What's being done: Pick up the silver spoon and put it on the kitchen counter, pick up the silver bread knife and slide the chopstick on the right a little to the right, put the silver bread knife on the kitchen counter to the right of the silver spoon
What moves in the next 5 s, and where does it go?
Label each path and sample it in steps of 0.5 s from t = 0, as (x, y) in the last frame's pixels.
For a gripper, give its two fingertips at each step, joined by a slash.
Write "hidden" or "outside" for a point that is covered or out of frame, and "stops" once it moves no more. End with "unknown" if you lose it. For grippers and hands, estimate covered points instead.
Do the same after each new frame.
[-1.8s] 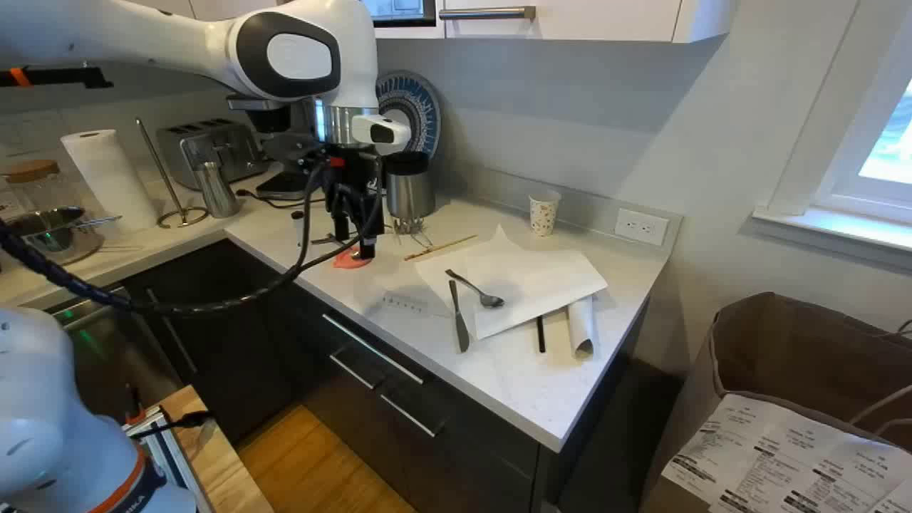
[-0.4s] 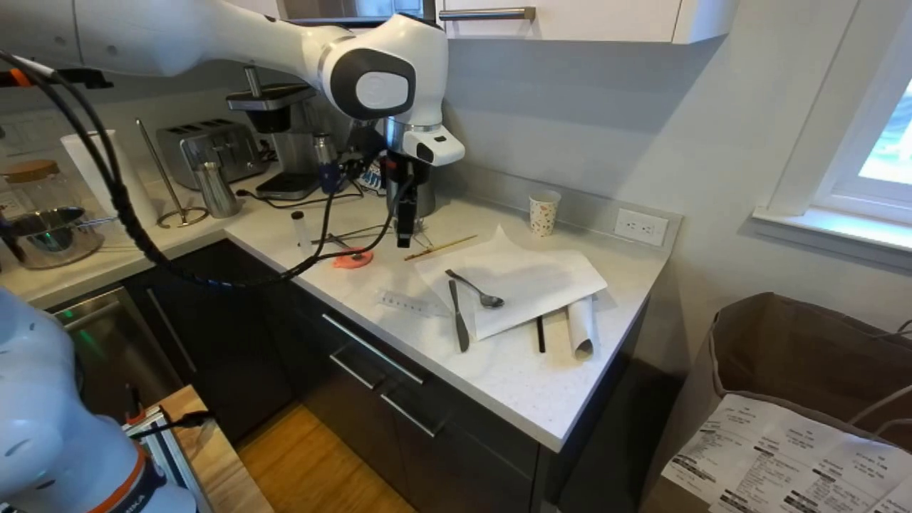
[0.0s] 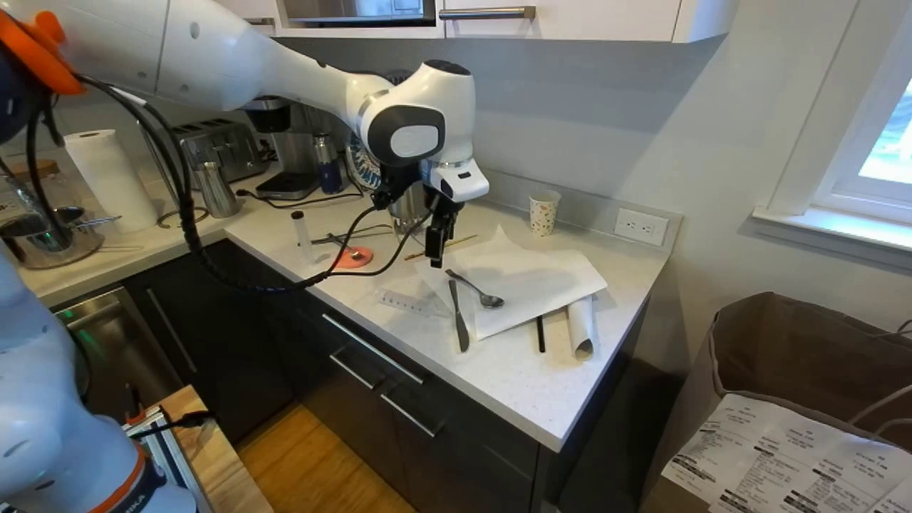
silver spoon: (477, 291) (477, 291) (477, 291) (477, 291) (477, 291) (477, 291) (477, 291) (477, 291) (477, 291) (477, 286) (461, 272)
gripper: (437, 267)/(447, 241) (448, 287)/(467, 263) (450, 286)/(469, 262) (458, 293)/(477, 269) (467, 295)/(476, 283) (473, 287)/(473, 287) (471, 289)/(475, 284) (464, 297)/(479, 278) (469, 297)/(476, 287) (472, 290)/(474, 288) (466, 271)/(467, 269)

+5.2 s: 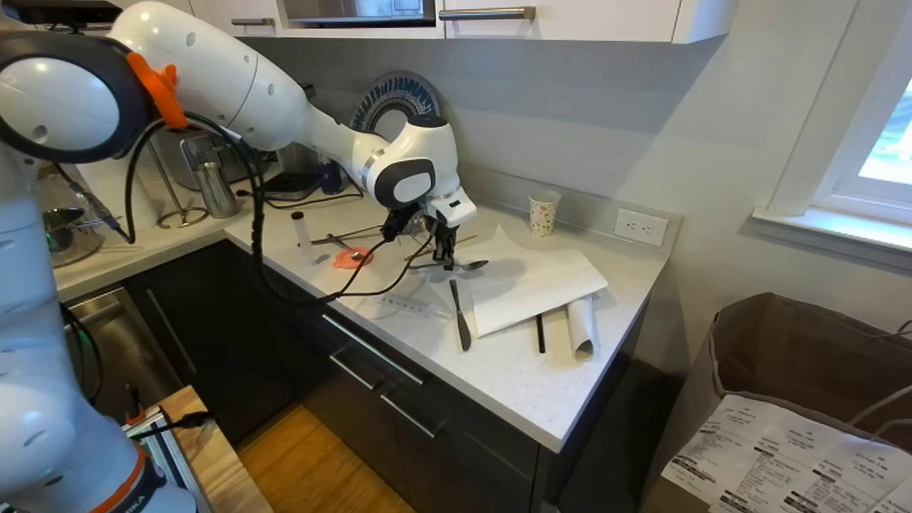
silver spoon: (453, 265) (416, 265) (412, 264) (394, 258) stops
gripper: (449, 269)/(450, 267) (416, 270)/(416, 267) (413, 268)/(412, 266) (393, 258)/(392, 256) (393, 258)/(391, 257) (394, 258)/(392, 257) (399, 259)/(388, 254) (411, 242)/(391, 229) (429, 243)/(417, 222) (426, 273)/(410, 255) (438, 275)/(415, 264)

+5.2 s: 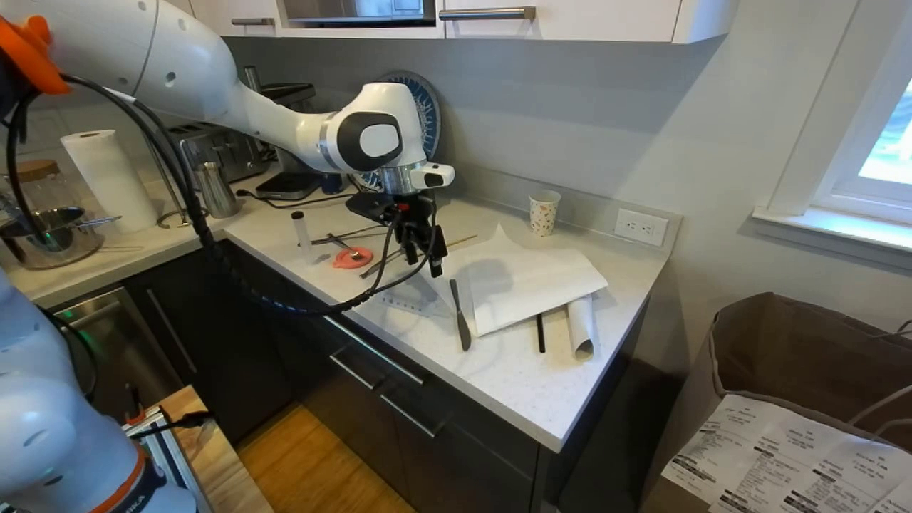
silver bread knife: (460, 318) (460, 318) (460, 318) (460, 318) (460, 318) (460, 318) (460, 318) (461, 311) (456, 298) (418, 265) (393, 248)
gripper: (438, 275)/(415, 264) (449, 274)/(417, 268) (466, 281)/(425, 283) (470, 286)/(430, 290) (462, 294)/(440, 297) (463, 295)/(446, 298) (467, 298)/(449, 301) (463, 300)/(457, 301) (461, 283)/(456, 284) (427, 249)/(422, 248) (409, 232)/(405, 230)

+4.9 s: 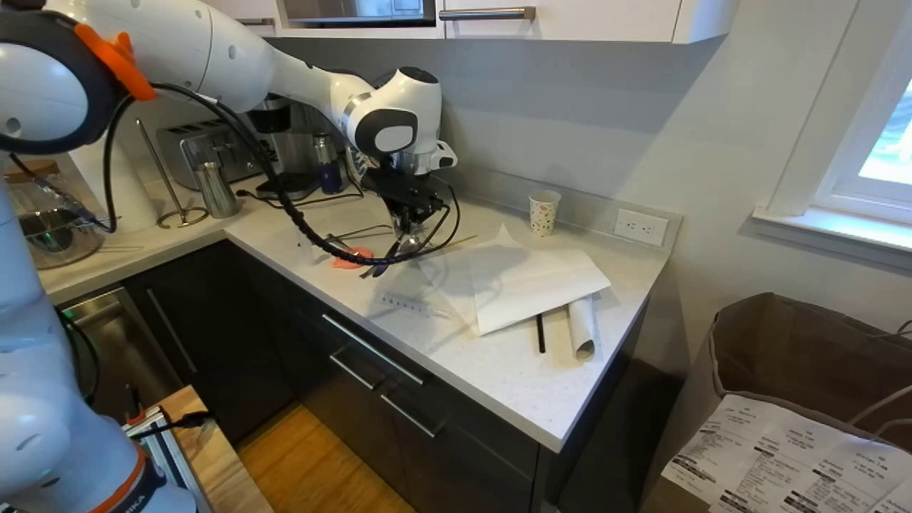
silver bread knife: (393, 248) (391, 245) (383, 246) (383, 253) (377, 254) (374, 254) (375, 255) (376, 256) (378, 256) (384, 257) (388, 258)
gripper: (409, 232)/(405, 230) (406, 232)/(402, 230) (398, 234)/(394, 232) (403, 246)/(400, 243) (396, 250)/(394, 247) (395, 253)/(393, 250) (392, 255)/(390, 252) (392, 258)/(389, 255) (396, 259)/(394, 255) (400, 261)/(398, 258) (405, 264)/(402, 261)

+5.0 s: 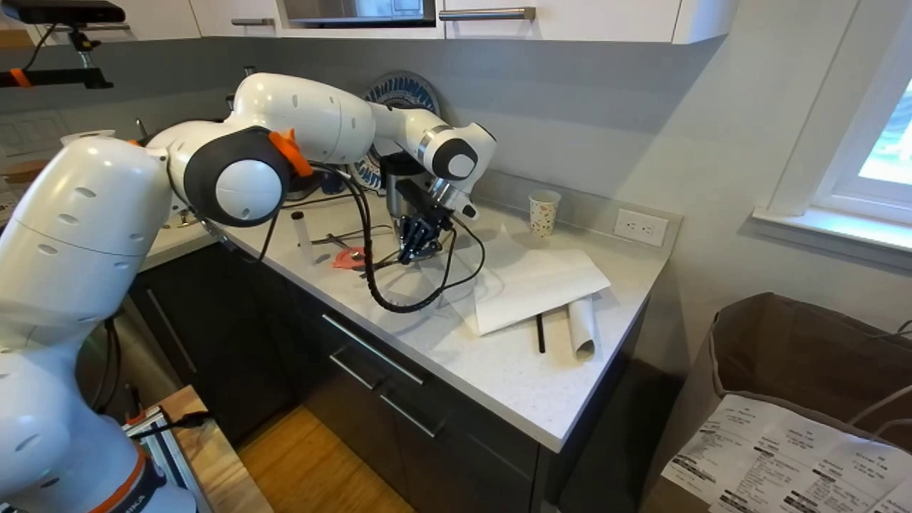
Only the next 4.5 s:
gripper: (405, 264)/(402, 261) (406, 261)/(402, 258) (408, 260)/(405, 258) (412, 259)/(408, 257) (412, 260)/(409, 258) (413, 260)/(407, 256) (423, 257)/(401, 245) (430, 232)/(402, 220) (419, 222)/(390, 216) (400, 218)/(373, 213)

